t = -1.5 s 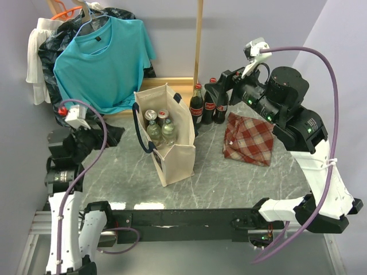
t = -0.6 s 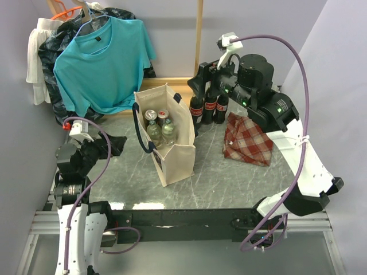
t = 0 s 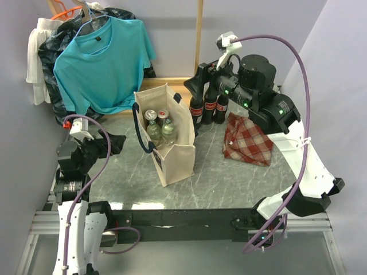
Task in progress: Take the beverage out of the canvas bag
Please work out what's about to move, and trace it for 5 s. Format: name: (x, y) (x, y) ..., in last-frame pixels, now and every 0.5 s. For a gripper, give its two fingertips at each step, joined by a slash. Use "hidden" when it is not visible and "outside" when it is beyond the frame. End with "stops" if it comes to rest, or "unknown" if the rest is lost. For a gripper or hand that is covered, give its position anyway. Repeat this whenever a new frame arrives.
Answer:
robot's right gripper: (184, 82)/(201, 74) (163, 109)/(175, 102) (159, 124)/(169, 119) (164, 145)/(174, 139) (162, 125)/(173, 120) (162, 118)/(173, 114) (163, 123)/(172, 119) (163, 124)/(172, 120) (162, 125)/(171, 121) (164, 125)/(171, 122) (165, 124)/(171, 122)

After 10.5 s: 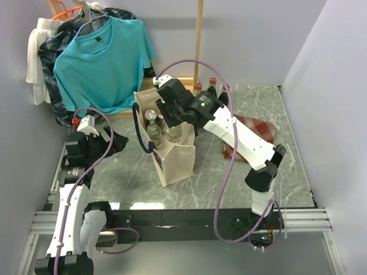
clear glass bottle: (173, 129) (174, 130) (175, 131) (177, 128) (180, 124) (184, 120) (195, 117) (205, 114) (216, 115) (222, 119) (217, 120)
robot's right gripper: (167, 121)/(174, 117) (170, 121)/(176, 118) (170, 122)/(176, 118) (171, 120)/(177, 116) (174, 115)/(180, 112) (177, 109)/(184, 106) (192, 98)/(200, 95) (202, 98)/(210, 96) (213, 100)/(221, 98) (223, 105)/(230, 104) (217, 108)/(224, 108)

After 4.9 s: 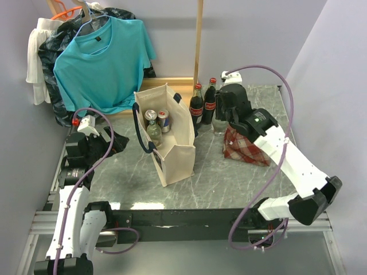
clear glass bottle: (220, 121) (211, 119) (208, 121) stops
robot's right gripper: (218, 108)/(225, 107) (210, 108)/(216, 107) (206, 109)/(212, 109) (203, 113)/(209, 112) (205, 110)/(211, 110) (206, 109)/(211, 109) (206, 109)/(211, 109) (206, 109)/(212, 109) (206, 108)/(215, 109) (206, 98)/(217, 98) (186, 101)/(197, 98)

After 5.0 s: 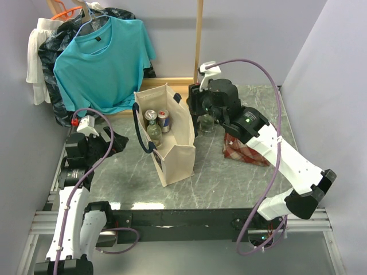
robot's left gripper: (111, 144)/(127, 138) (107, 143)/(124, 137) (109, 145)/(126, 139) (111, 146)/(128, 140) (117, 150)/(135, 145) (117, 151)/(135, 146) (117, 151)/(135, 146) (120, 152)/(138, 147) stops
robot's right gripper: (187, 100)/(198, 97) (167, 115)/(174, 110) (157, 141)/(162, 136) (153, 139)/(160, 132) (152, 130)/(160, 124) (150, 130)/(157, 124) (149, 129)/(157, 122) (150, 127)/(159, 120) (148, 130)/(156, 124) (147, 130)/(155, 124) (150, 127)/(154, 123)

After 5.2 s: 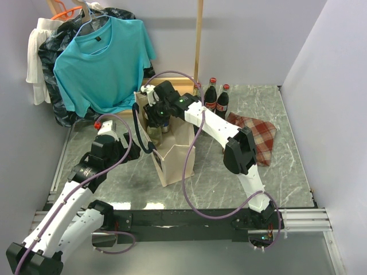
clear glass bottle: (154, 133) (156, 133) (161, 135) (163, 130) (166, 128) (168, 126) (173, 127) (177, 127) (187, 120) (200, 117) (209, 119)
robot's right gripper: (150, 127)/(154, 123) (152, 127)/(156, 124) (157, 128)/(161, 124) (158, 124)/(163, 120) (160, 120)/(165, 116) (163, 116)/(168, 112) (165, 115)/(171, 111) (171, 116)/(178, 112) (182, 112)/(189, 108) (200, 101)/(207, 97) (209, 107)/(216, 104)

